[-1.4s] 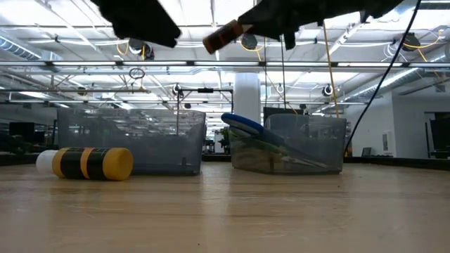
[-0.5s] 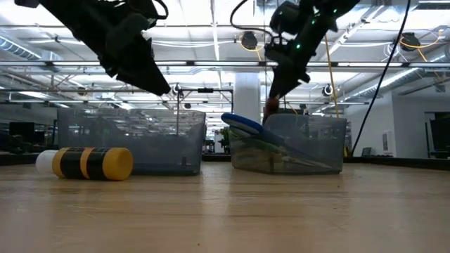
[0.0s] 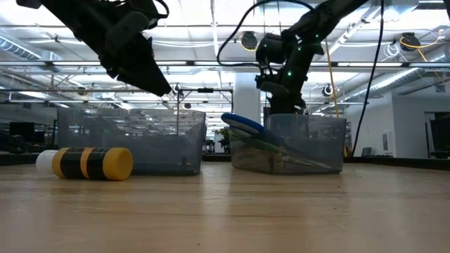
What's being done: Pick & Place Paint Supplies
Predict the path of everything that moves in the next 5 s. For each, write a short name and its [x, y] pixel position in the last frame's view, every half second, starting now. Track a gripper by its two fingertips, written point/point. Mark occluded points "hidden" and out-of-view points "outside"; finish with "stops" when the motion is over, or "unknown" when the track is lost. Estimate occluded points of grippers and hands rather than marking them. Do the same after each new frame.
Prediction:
yellow paint bottle with black stripes: [86, 164] [85, 163] [85, 161] [84, 160] hidden hidden hidden hidden hidden [21, 84] hidden
translucent grey plastic bin: [131, 141] [134, 140] [137, 139] [139, 138] [145, 139] [151, 141] [157, 143] stops
robot's left gripper: [166, 93]/[172, 90] [166, 94]/[171, 91] [150, 103]/[145, 94] [133, 148]/[118, 151] [128, 155]/[116, 158] [109, 150]/[83, 142] outside outside outside outside outside
robot's right gripper: [269, 126]/[272, 126] [266, 127]/[273, 128] [260, 73]/[266, 79] [244, 8]/[246, 22] outside/[248, 15] outside/[246, 1] outside/[248, 1] outside/[249, 2] outside/[249, 3] outside/[252, 3] outside/[242, 30]

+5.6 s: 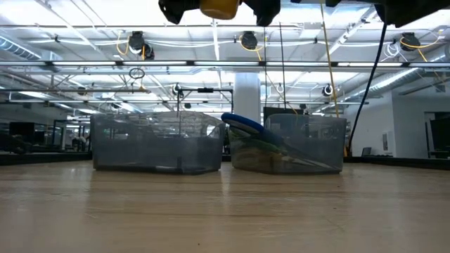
yellow paint bottle with black stripes: [219, 3] hidden [196, 1] [206, 2] [223, 11] [229, 41] [231, 40] [233, 44] [234, 46] [231, 24] [230, 10]
robot's left gripper: outside outside outside [190, 18]/outside [180, 39]/outside outside [243, 17]/outside [247, 28]/outside [249, 25]/outside [244, 4]/outside outside
robot's right gripper: outside outside outside outside outside/[207, 4] [209, 35]/[210, 46] [211, 34]/[211, 45] [213, 41]/[213, 51] [213, 41]/[213, 52] [215, 36]/[215, 53] [260, 2]/[252, 32]

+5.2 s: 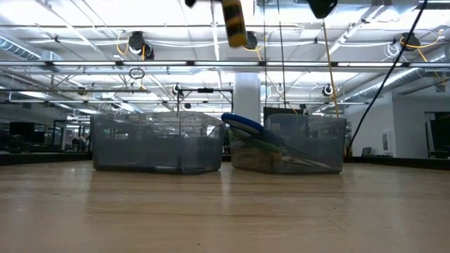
yellow paint bottle with black stripes: [233, 15] [252, 86] hidden hidden hidden hidden hidden hidden hidden hidden hidden
robot's left gripper: outside [250, 70]/[254, 67] [245, 116]/[249, 114] [244, 122]/[253, 120] [183, 10]/[185, 2] outside [119, 51]/[102, 31] [120, 70]/[104, 53] [120, 73]/[104, 57] stops
robot's right gripper: outside outside/[298, 12] outside/[296, 23] outside/[296, 23] [311, 4]/[297, 27] [311, 5]/[296, 25] [305, 2]/[295, 22] [342, 23]/[328, 41] [343, 60]/[336, 70] [343, 74]/[338, 81] [342, 73]/[338, 80]

